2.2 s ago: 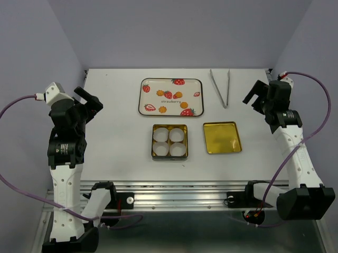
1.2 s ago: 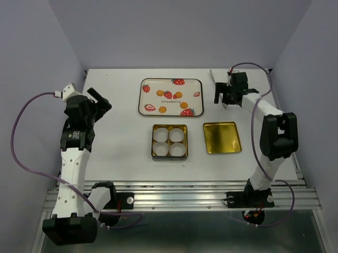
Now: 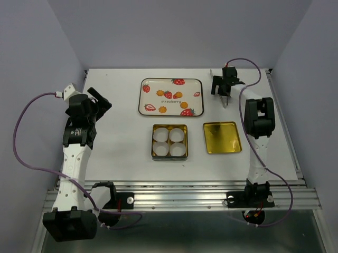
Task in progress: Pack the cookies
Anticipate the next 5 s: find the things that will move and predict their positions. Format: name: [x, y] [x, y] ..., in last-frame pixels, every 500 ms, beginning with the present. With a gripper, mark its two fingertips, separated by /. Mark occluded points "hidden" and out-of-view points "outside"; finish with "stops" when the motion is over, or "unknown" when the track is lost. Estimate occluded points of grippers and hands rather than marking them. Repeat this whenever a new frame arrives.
metal tongs: [222, 89] [223, 89] [224, 89] [222, 91] [204, 102] [199, 112] [197, 113] [195, 113] stops
robot's left gripper: [92, 112]/[106, 100] [91, 112]/[105, 100] [91, 112]/[105, 100] [92, 110]/[106, 98] [99, 112]/[114, 101] [100, 113]/[114, 102] [98, 113]/[112, 101] stops
robot's right gripper: [216, 92]/[231, 94] [219, 92]/[228, 93] [223, 95]/[228, 95] [223, 93]/[229, 93] [201, 107]/[207, 106] [198, 116]/[206, 115] [196, 117]/[205, 115] [193, 118]/[202, 115] stops

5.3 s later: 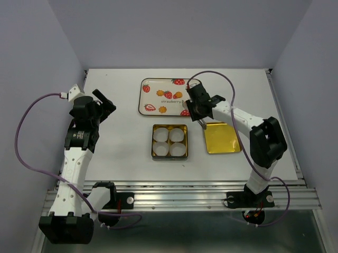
metal tongs: [194, 114] [192, 115] [189, 128] [189, 140] [190, 143] [190, 143] [189, 142] [188, 135] [187, 113] [187, 102] [187, 103]
round orange cookie: [186, 104] [181, 104] [175, 118] [174, 130] [175, 134] stops
robot's left gripper: [96, 114]/[110, 102] [98, 114]/[113, 102] [104, 115]/[119, 104] [109, 117]/[125, 107] [109, 117]/[125, 108] [108, 118]/[124, 108] [108, 119]/[124, 108] [108, 119]/[124, 109] [111, 117]/[127, 108] stops
robot's right gripper: [194, 117]/[200, 115] [195, 112]/[201, 110] [189, 134]/[195, 131] [192, 146]/[197, 142] [191, 146]/[196, 143] [191, 147]/[196, 143] [190, 147]/[197, 142] [187, 141]/[195, 135] [187, 115]/[196, 111] [187, 106]/[195, 103] [186, 106]/[195, 102]

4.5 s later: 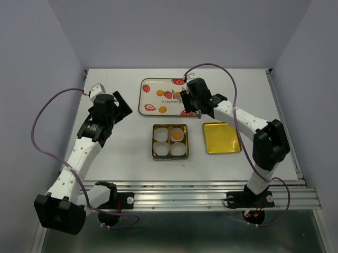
metal tongs: [187, 102] [187, 103] [187, 103] [187, 103] [187, 103] [188, 97] [190, 103] [181, 124] [176, 134] [175, 138] [175, 140]
round orange cookie: [178, 94] [178, 94] [178, 94] [179, 94] [179, 94] [180, 87] [180, 91] [166, 115] [160, 127] [160, 131] [161, 134]
robot's right gripper: [187, 106]/[195, 103] [186, 105]/[194, 102] [187, 106]/[195, 103] [187, 106]/[194, 103] [188, 106]/[193, 104] [189, 99]/[194, 97] [191, 106]/[196, 104] [181, 130]/[186, 126] [178, 138]/[182, 134] [177, 142]/[181, 138] [177, 144]/[182, 139]

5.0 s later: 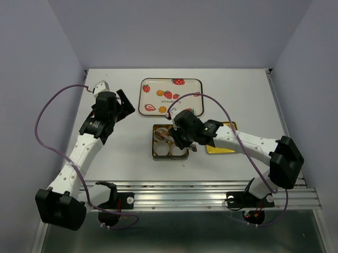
metal tongs: [175, 140] [175, 138] [176, 134] [174, 120] [173, 115] [172, 115] [172, 115] [173, 114] [173, 112] [179, 110] [188, 126]
flower-shaped orange cookie: [163, 110] [163, 110] [163, 110] [163, 110] [163, 110] [163, 110] [163, 109] [163, 108] [163, 105] [167, 99] [173, 117]
robot's right gripper: [177, 144]/[182, 139] [176, 144]/[183, 138] [177, 139]/[184, 133] [174, 117]/[182, 113] [173, 119]/[181, 115] [172, 119]/[180, 114] [173, 119]/[179, 115] [173, 118]/[179, 115] [173, 116]/[179, 112] [180, 113]/[186, 110] [189, 130]/[195, 127]

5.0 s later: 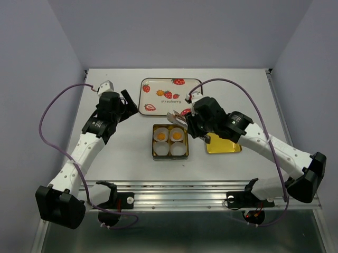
metal tongs: [188, 126] [194, 142] [195, 148] [195, 150] [194, 150] [193, 149] [190, 139] [186, 123] [171, 98] [169, 99] [169, 99]
flower-shaped orange cookie: [173, 116] [177, 134] [178, 143] [178, 146] stops
robot's right gripper: [189, 130]/[195, 127] [197, 148]/[202, 144] [197, 155]/[202, 151] [195, 157]/[201, 153] [194, 155]/[200, 151] [194, 154]/[200, 149] [193, 152]/[200, 147] [186, 127]/[194, 122] [172, 102]/[179, 99] [170, 103]/[177, 99] [169, 104]/[175, 100]

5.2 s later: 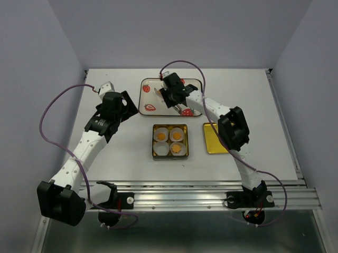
metal tongs: [168, 100] [173, 101] [180, 108] [175, 138] [179, 147] [179, 151] [177, 151] [182, 142] [205, 115] [228, 98] [236, 94]
flower-shaped orange cookie: [160, 92] [163, 94] [166, 98] [155, 130] [160, 140] [161, 146] [161, 148] stops
robot's right gripper: [169, 103]/[175, 100] [173, 101]/[178, 98] [180, 114]/[185, 111] [177, 142]/[182, 138] [182, 153]/[186, 149] [180, 155]/[184, 151] [179, 155]/[185, 149] [180, 151]/[186, 145] [205, 114]/[213, 112] [233, 102]/[239, 102] [232, 95]/[241, 94]

